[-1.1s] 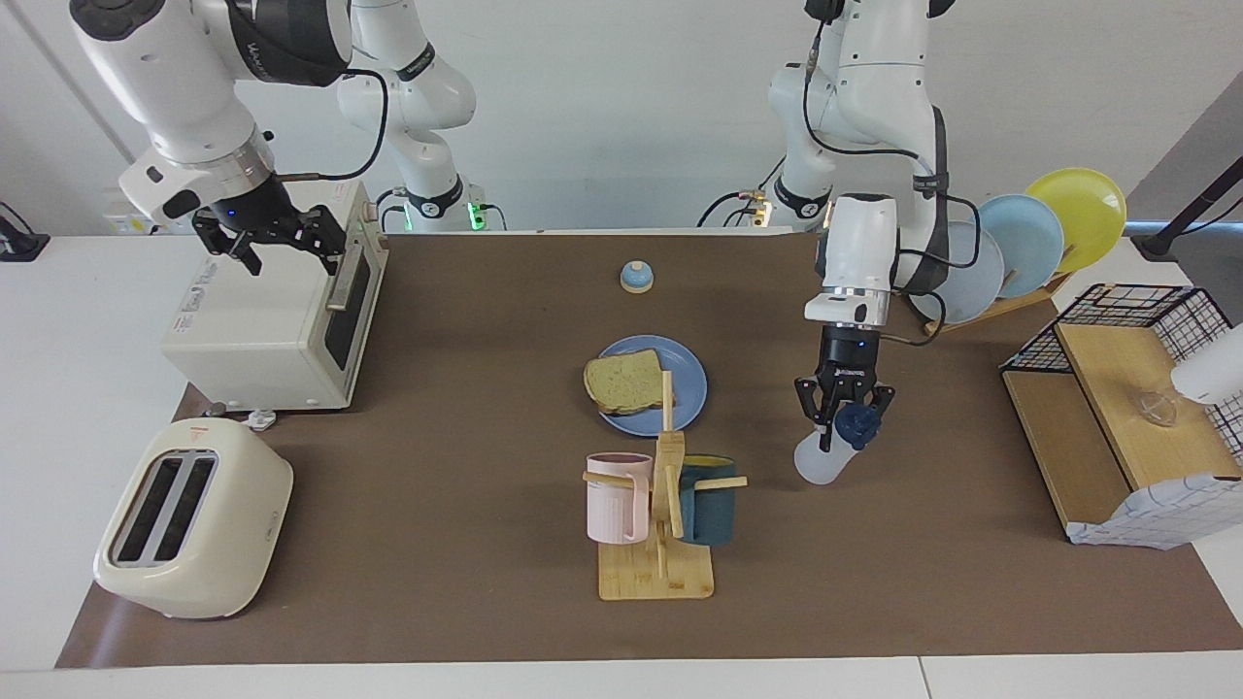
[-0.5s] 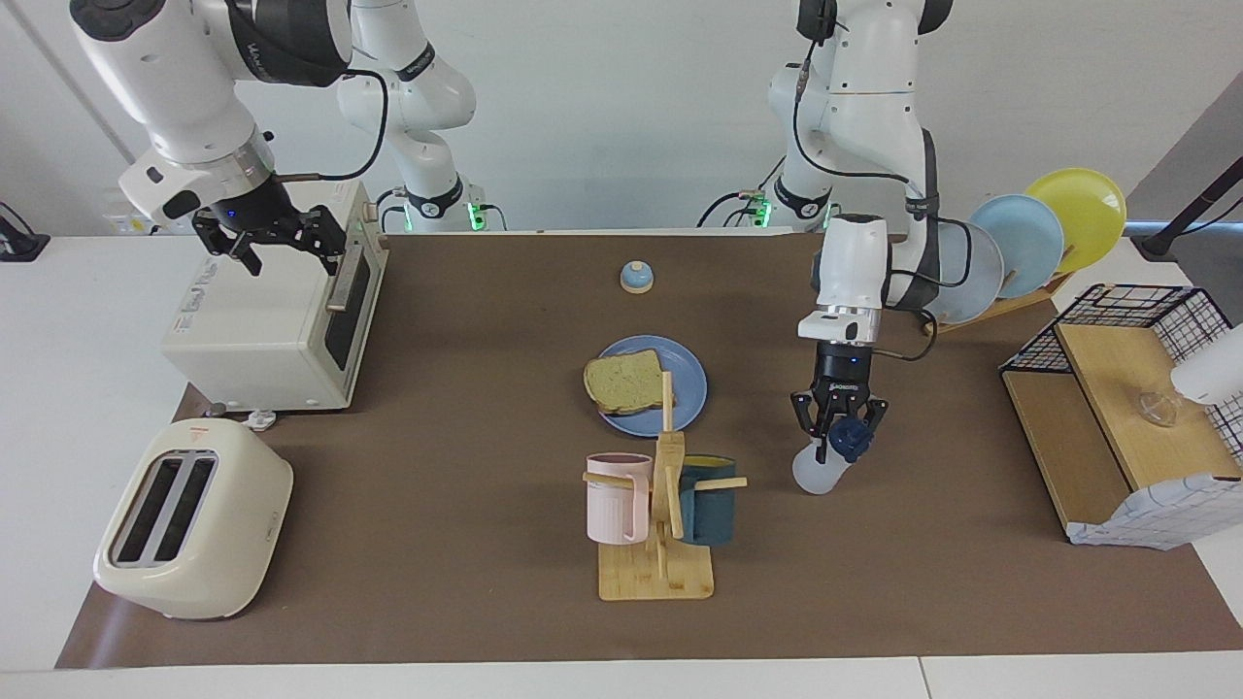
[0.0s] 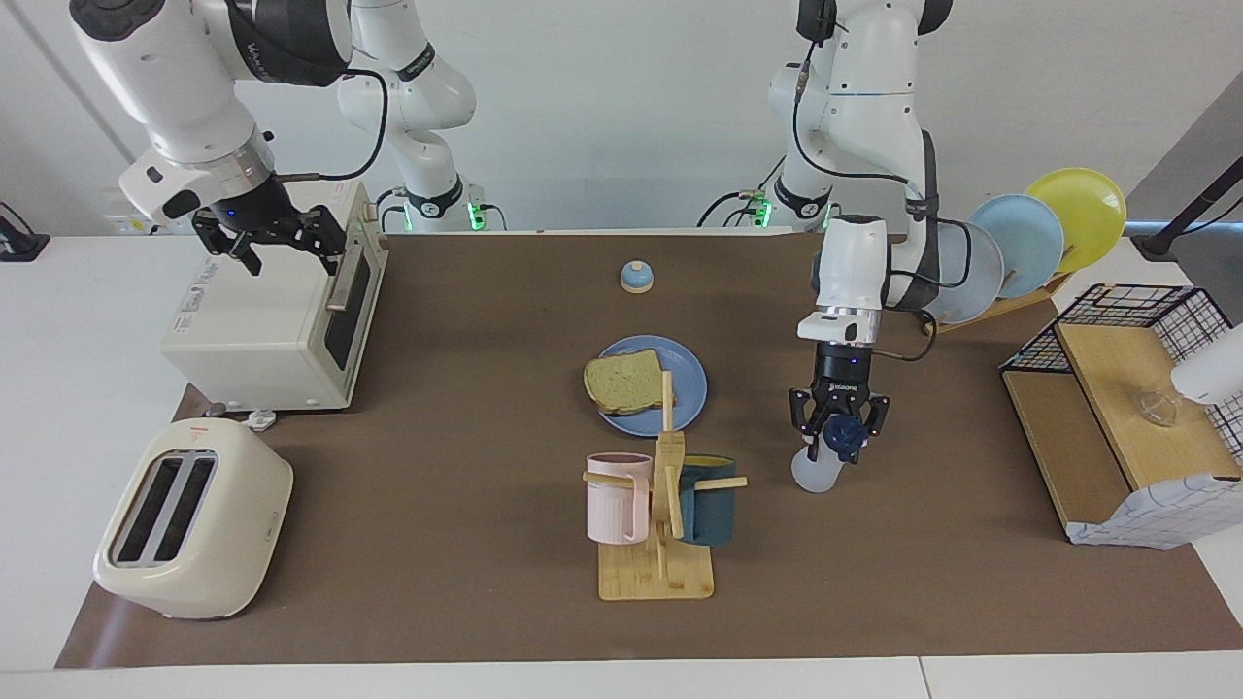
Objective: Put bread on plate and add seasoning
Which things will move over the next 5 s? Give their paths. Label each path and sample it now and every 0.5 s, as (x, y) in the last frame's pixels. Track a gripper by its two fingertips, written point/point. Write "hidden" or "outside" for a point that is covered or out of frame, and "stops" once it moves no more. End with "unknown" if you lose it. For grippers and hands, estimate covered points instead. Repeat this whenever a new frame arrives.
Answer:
robot's left gripper: (816, 460)/(854, 462) (807, 453)/(864, 456) (813, 453)/(870, 455) (829, 449)/(886, 449) (808, 434)/(864, 436) (783, 405)/(836, 411) (785, 363)/(838, 368) (811, 297)/(871, 302) (853, 249)/(918, 251) (894, 210)/(959, 207) (921, 204)/(983, 199)

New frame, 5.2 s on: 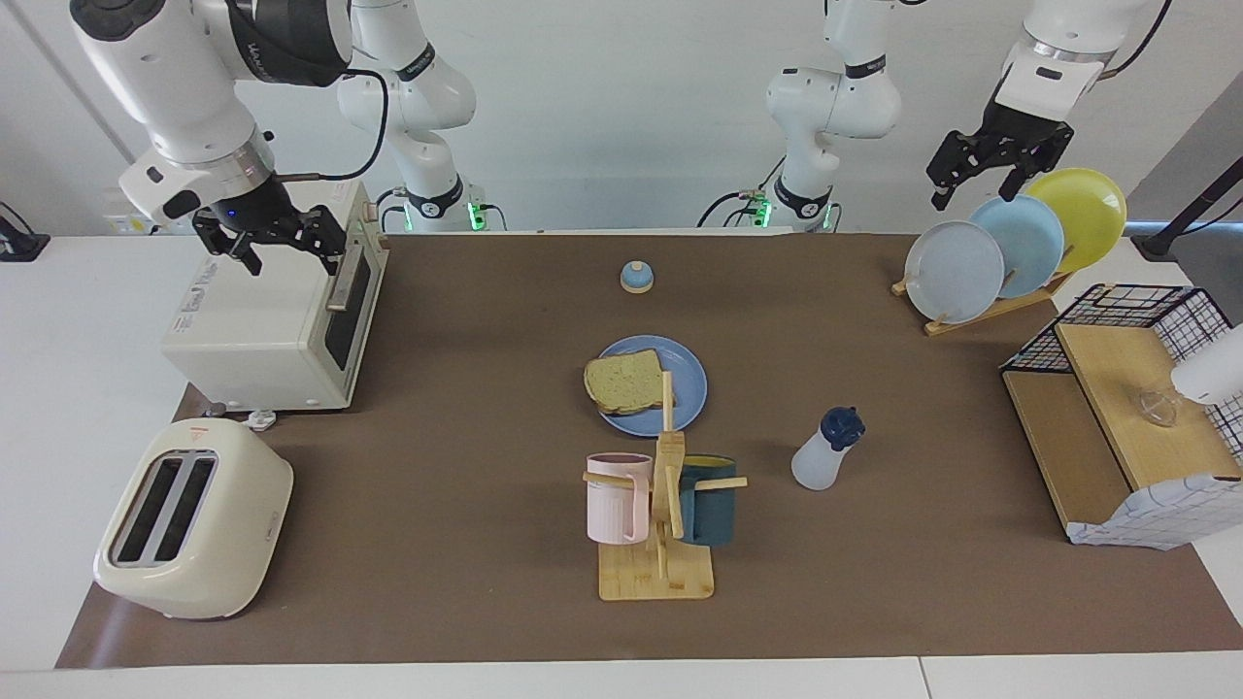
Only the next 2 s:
robot's left gripper: (942, 204)/(1004, 195) (942, 233)/(1008, 221) (918, 270)/(981, 261) stops

